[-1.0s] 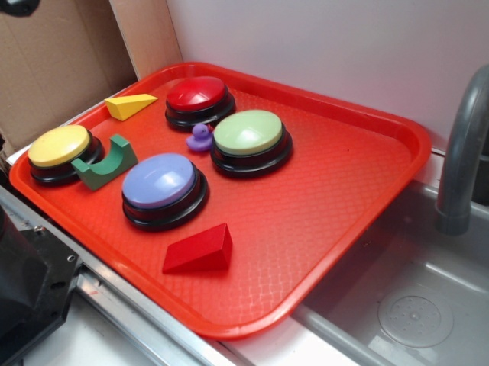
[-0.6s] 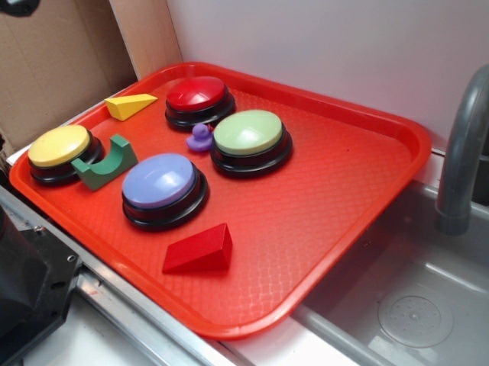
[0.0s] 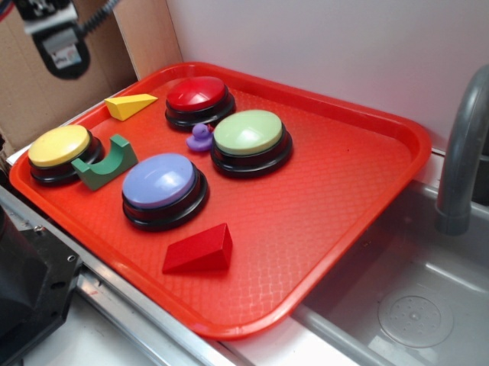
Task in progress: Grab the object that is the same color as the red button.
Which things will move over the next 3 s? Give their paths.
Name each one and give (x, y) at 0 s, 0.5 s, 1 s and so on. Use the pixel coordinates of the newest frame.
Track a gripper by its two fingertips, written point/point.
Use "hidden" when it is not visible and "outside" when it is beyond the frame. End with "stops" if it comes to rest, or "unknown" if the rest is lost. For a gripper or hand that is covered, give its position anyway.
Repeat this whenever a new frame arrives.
red wedge block: (202, 252) (202, 252) (202, 252) (202, 252) (202, 252) (165, 188) (128, 124)
robot's right gripper: (75, 35)/(84, 67) (172, 105)/(163, 151) (223, 190)/(201, 240) (232, 223)/(220, 278) (231, 235)/(226, 282) (217, 221)/(217, 259) (151, 105)/(166, 130)

